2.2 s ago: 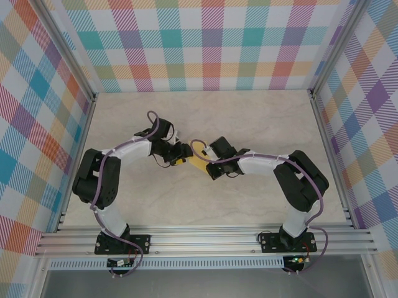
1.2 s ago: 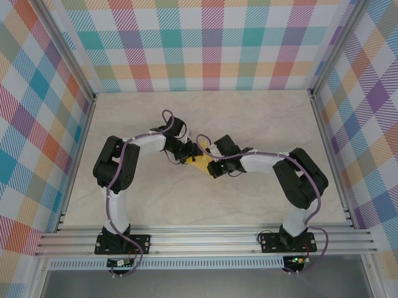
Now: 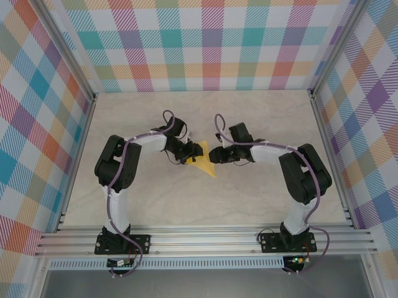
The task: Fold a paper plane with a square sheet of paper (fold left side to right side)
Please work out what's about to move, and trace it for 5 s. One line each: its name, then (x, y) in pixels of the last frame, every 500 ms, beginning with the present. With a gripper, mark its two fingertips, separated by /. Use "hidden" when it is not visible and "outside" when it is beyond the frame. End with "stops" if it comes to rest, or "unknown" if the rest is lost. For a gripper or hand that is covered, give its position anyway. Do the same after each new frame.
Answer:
robot's left gripper: (196, 161)/(203, 157) (196, 161)/(203, 157) (196, 161)/(203, 157) (196, 161)/(203, 157) (196, 161)/(203, 157) (196, 161)/(203, 157) (196, 161)/(203, 157) (196, 161)/(203, 157) (198, 149)/(205, 146) (204, 155)/(211, 152) (203, 157)/(209, 154)

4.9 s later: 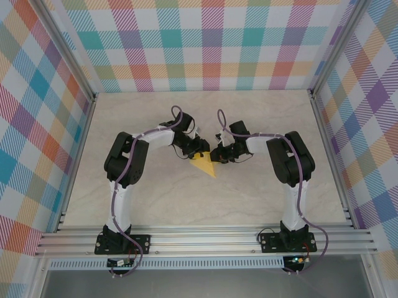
robot's left gripper: (203, 156)/(210, 153) (203, 158)/(209, 155) (203, 158)/(209, 155) (203, 158)/(209, 155) (203, 158)/(209, 155) (203, 158)/(209, 155) (203, 158)/(209, 155) (203, 158)/(209, 155) (201, 157)/(208, 154) (197, 153)/(203, 149) (188, 141)/(194, 137)
robot's right gripper: (209, 161)/(209, 161) (208, 160)/(211, 160) (209, 161)/(211, 162) (208, 169)/(210, 170) (209, 172)/(212, 172) (213, 175)/(214, 175) (217, 180)/(218, 180) (207, 170)/(208, 170) stops

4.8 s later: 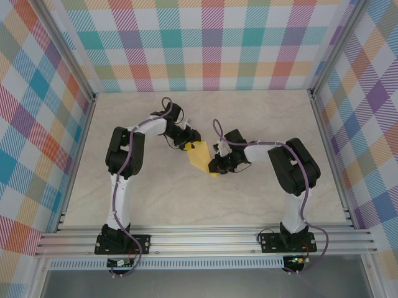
robot's left gripper: (194, 147)/(200, 143) (183, 141)/(190, 137) (203, 149)/(208, 146) (200, 152)/(206, 150) (200, 152)/(206, 150) (200, 152)/(206, 150) (200, 152)/(206, 150) (200, 152)/(206, 150) (200, 152)/(206, 150) (203, 135)/(210, 131) (191, 148)/(198, 144)
robot's right gripper: (209, 173)/(210, 173) (209, 173)/(210, 173) (209, 173)/(210, 173) (211, 174)/(211, 174) (208, 162)/(209, 163) (202, 164)/(202, 164) (201, 162)/(202, 162) (206, 167)/(206, 167) (214, 176)/(215, 177) (220, 177)/(224, 178) (216, 160)/(234, 163)

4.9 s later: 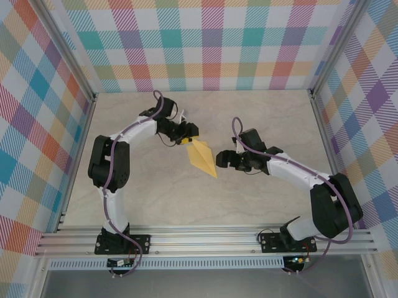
yellow folded paper: (201, 157) (201, 157) (202, 157) (204, 120) (207, 113) (210, 114) (214, 115) (218, 130) (216, 147) (213, 154) (212, 154)
robot's left gripper: (193, 140)/(200, 136) (198, 151)/(203, 147) (203, 147)/(203, 147) (200, 108)/(200, 108) (207, 104)/(207, 104) (207, 105)/(208, 105) (201, 111)/(208, 110) (156, 116)/(172, 115) (135, 117)/(155, 113) (144, 123)/(162, 118) (191, 145)/(200, 139)
robot's right gripper: (218, 162)/(233, 164) (214, 159)/(231, 161) (216, 153)/(232, 157) (231, 135)/(237, 139) (219, 127)/(222, 128) (218, 128)/(219, 128) (221, 130)/(221, 130) (225, 140)/(225, 140) (219, 154)/(220, 154) (210, 167)/(221, 158) (234, 155)/(251, 158)

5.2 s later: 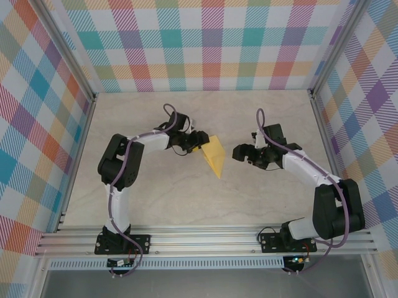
yellow folded paper: (213, 154) (217, 158) (219, 158) (218, 160) (218, 161) (215, 161) stops
robot's left gripper: (202, 147)/(210, 142) (212, 148)/(212, 148) (214, 148)/(214, 148) (214, 149)/(214, 149) (198, 145)/(206, 143) (206, 152)/(216, 157) (211, 167)/(222, 175) (208, 168)/(217, 175) (208, 170)/(214, 175) (210, 172)/(212, 174) (212, 170)/(213, 171)
robot's right gripper: (233, 156)/(248, 161) (234, 154)/(243, 159) (226, 149)/(231, 152) (226, 152)/(227, 153) (227, 152)/(227, 152) (226, 154)/(226, 154) (223, 154)/(223, 154) (223, 154)/(223, 154) (222, 155)/(222, 155) (223, 155)/(224, 156) (231, 144)/(236, 148)

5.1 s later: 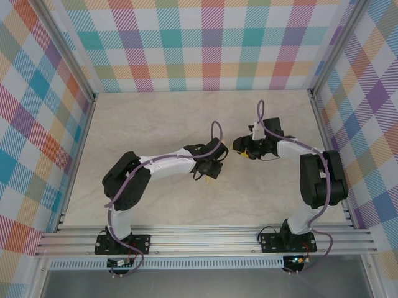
robot's left gripper: (212, 168)/(213, 169) (213, 167)/(213, 167) (213, 165)/(213, 165) (212, 163)/(212, 163) (211, 163)/(213, 162) (199, 155)/(204, 153) (202, 150)/(207, 148) (206, 151)/(207, 151) stops
robot's right gripper: (231, 148)/(237, 152) (225, 157)/(232, 161) (216, 156)/(222, 160) (212, 154)/(216, 157) stops

